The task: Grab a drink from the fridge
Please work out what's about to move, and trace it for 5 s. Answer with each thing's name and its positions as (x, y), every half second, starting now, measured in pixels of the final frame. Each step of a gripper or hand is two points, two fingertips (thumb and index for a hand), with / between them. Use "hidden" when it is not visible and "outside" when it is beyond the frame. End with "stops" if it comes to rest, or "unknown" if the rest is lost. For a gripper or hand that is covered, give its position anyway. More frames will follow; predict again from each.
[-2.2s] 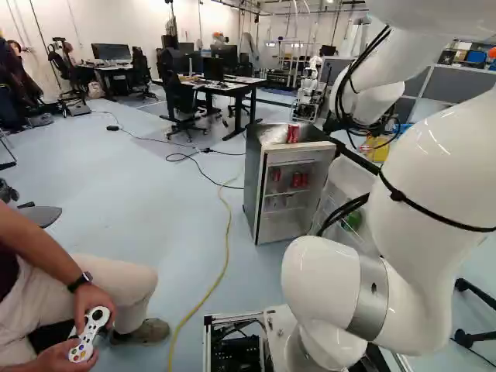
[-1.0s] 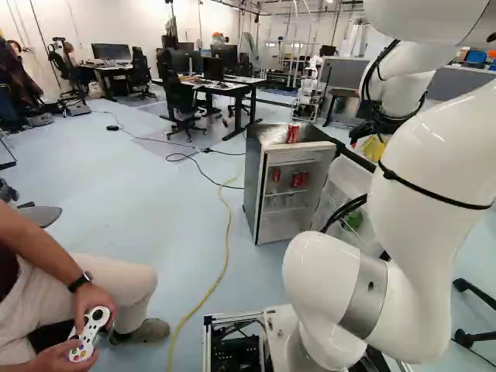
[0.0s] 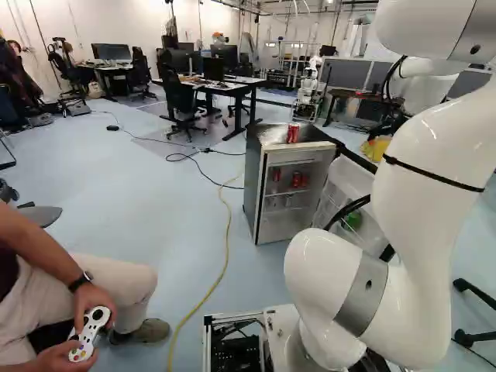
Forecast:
hand on the right: (78, 332)/(109, 325) (77, 332)/(109, 325) (77, 332)/(109, 325) (77, 333)/(109, 324) (81, 329)/(109, 322) (82, 327)/(109, 322) (80, 328)/(109, 323) (81, 326)/(109, 323) (84, 325)/(109, 323) stops
robot's right gripper: (371, 146)/(407, 160) (378, 144)/(411, 162) (384, 143)/(413, 165) (389, 150)/(416, 173) (393, 158)/(419, 181) (389, 165)/(414, 188) (387, 169)/(412, 192) (388, 170)/(413, 193) (386, 173)/(412, 197) (381, 175)/(407, 199) (375, 175)/(402, 198)

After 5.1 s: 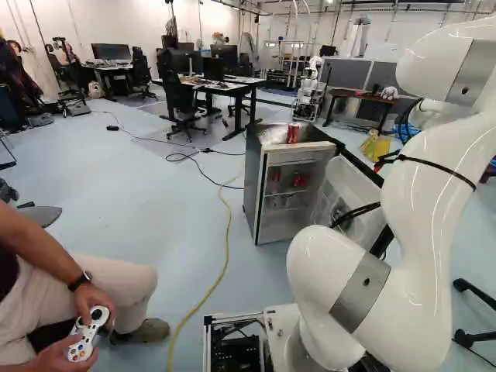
black mini fridge door: (350, 212) (346, 213) (343, 215) (339, 215) (329, 216) (321, 217) (313, 217) (307, 215) (303, 212) (302, 210) (301, 207)
robot's right gripper: (374, 175)/(401, 198) (369, 174)/(395, 197) (363, 173)/(389, 196) (357, 173)/(383, 195) (352, 172)/(378, 194) (346, 171)/(372, 192) (340, 170)/(365, 191) (333, 169)/(359, 189) (326, 168)/(352, 187) (322, 170)/(347, 188) (321, 173)/(346, 192)

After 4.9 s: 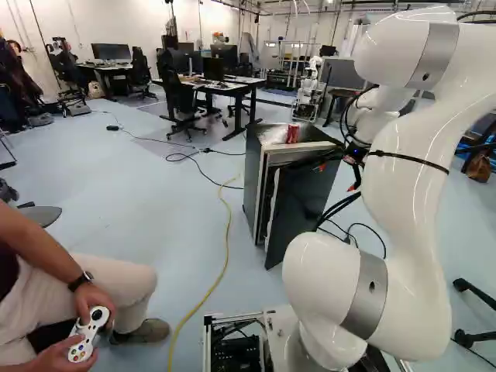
black mini fridge door: (301, 208) (300, 206) (300, 206) (299, 205) (299, 204) (298, 202) (298, 199) stops
robot's right gripper: (321, 173)/(346, 191) (318, 175)/(343, 193) (314, 177)/(341, 194) (309, 175)/(337, 190) (300, 174)/(328, 186) (291, 172)/(319, 184) (285, 170)/(312, 180) (280, 167)/(307, 177) (276, 165)/(302, 174) (277, 168)/(304, 177) (279, 172)/(307, 181)

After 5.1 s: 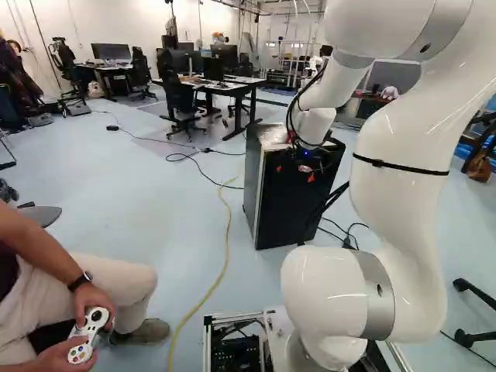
robot's right gripper: (280, 171)/(308, 181) (284, 166)/(313, 174) (289, 158)/(320, 163) (290, 146)/(320, 146) (285, 139)/(314, 137) (284, 136)/(313, 135) (285, 138)/(313, 138) (285, 139)/(313, 140) (285, 136)/(312, 138) (284, 133)/(310, 135) (283, 131)/(308, 133)

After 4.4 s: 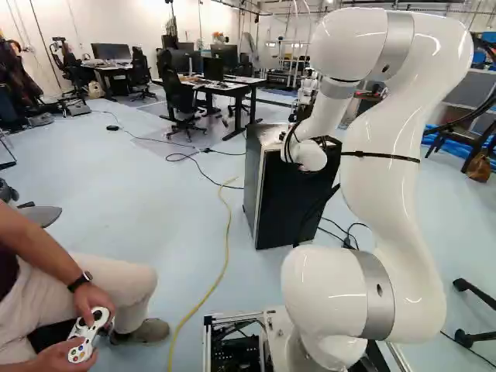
white game controller: (87, 335) (87, 335) (87, 335) (86, 336) (86, 336) (69, 340) (48, 345) (27, 349) hidden hidden hidden
hand on the left: (84, 339)/(96, 352) (83, 344)/(96, 352) (82, 347)/(96, 352) (83, 349)/(96, 353) (84, 351)/(96, 353) (68, 355)/(79, 358) (48, 361)/(58, 364) (28, 366)/(37, 370) outside outside outside
hand on the right: (90, 325)/(109, 322) (88, 325)/(109, 322) (87, 325)/(109, 323) (88, 326)/(109, 323) (88, 327)/(109, 324) (74, 331)/(93, 327) (55, 337)/(74, 332) (37, 342)/(55, 336) outside outside outside
robot's right gripper: (285, 133)/(311, 135) (283, 132)/(308, 133) (282, 131)/(307, 132) (289, 130)/(299, 131) (290, 125)/(300, 126) (291, 121)/(300, 122) (290, 122)/(299, 122) (286, 123)/(296, 124) (280, 127)/(291, 128) (273, 137)/(284, 138) (269, 150)/(281, 150)

